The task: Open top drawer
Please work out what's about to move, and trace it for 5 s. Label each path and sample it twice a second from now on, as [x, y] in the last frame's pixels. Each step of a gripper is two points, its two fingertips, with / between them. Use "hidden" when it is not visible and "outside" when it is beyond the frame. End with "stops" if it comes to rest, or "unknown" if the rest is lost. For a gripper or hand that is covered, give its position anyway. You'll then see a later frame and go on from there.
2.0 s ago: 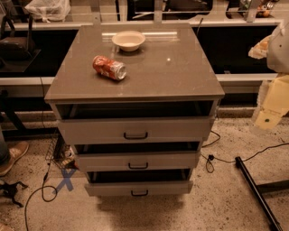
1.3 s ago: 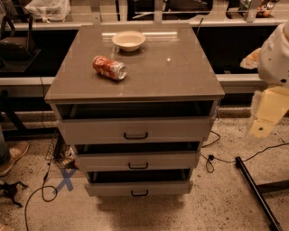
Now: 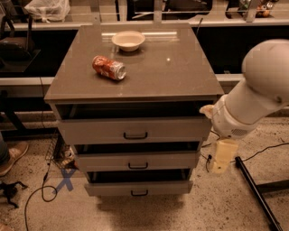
robot gripper with yellow fingers: [217, 173]/[200, 111] [200, 170]/[187, 111] [184, 167]/[173, 112] [174, 163]/[166, 111] [167, 159]/[160, 111] [163, 154]/[159, 114] [162, 148]/[161, 118] [163, 139]/[160, 121] [164, 149]/[161, 117] [166, 159]/[161, 114] [168, 163]/[161, 115]

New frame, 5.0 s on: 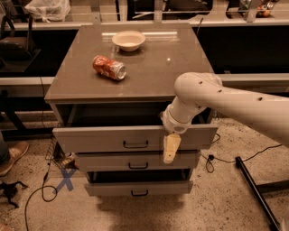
gray drawer with black handle: [135, 127] [135, 127] [135, 128] [135, 131] [135, 132] [135, 134] [135, 135] stops
robot gripper with yellow fingers: [168, 163]/[161, 115] [167, 162]/[161, 119] [167, 155]/[163, 127] [168, 150]/[165, 135] [171, 152]/[168, 137] [173, 153]/[170, 140] [174, 155]/[170, 140] [177, 167]/[171, 135] [179, 174]/[172, 126] [182, 166]/[180, 118] [183, 154]/[182, 121]

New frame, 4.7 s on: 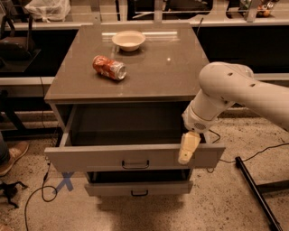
gray drawer with black handle: [135, 137] [135, 137] [135, 137] [135, 137] [135, 137] [135, 138] [135, 143] [135, 148] [135, 152] [135, 155] [135, 156]
robot gripper with yellow fingers: [182, 163]/[183, 116] [183, 150]/[181, 124] [183, 136]/[179, 132] [181, 137]/[178, 133] [179, 140]/[175, 136] [178, 146]/[174, 142] [179, 154]/[175, 150] [182, 163]/[178, 159] [186, 170]/[181, 165] [188, 174]/[184, 169] [189, 169]/[184, 164]

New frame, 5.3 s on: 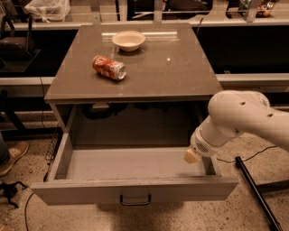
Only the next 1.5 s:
robot gripper with yellow fingers: [188, 163]/[184, 158] [196, 152]/[191, 147] [205, 143]/[201, 138] [211, 138]/[207, 132]

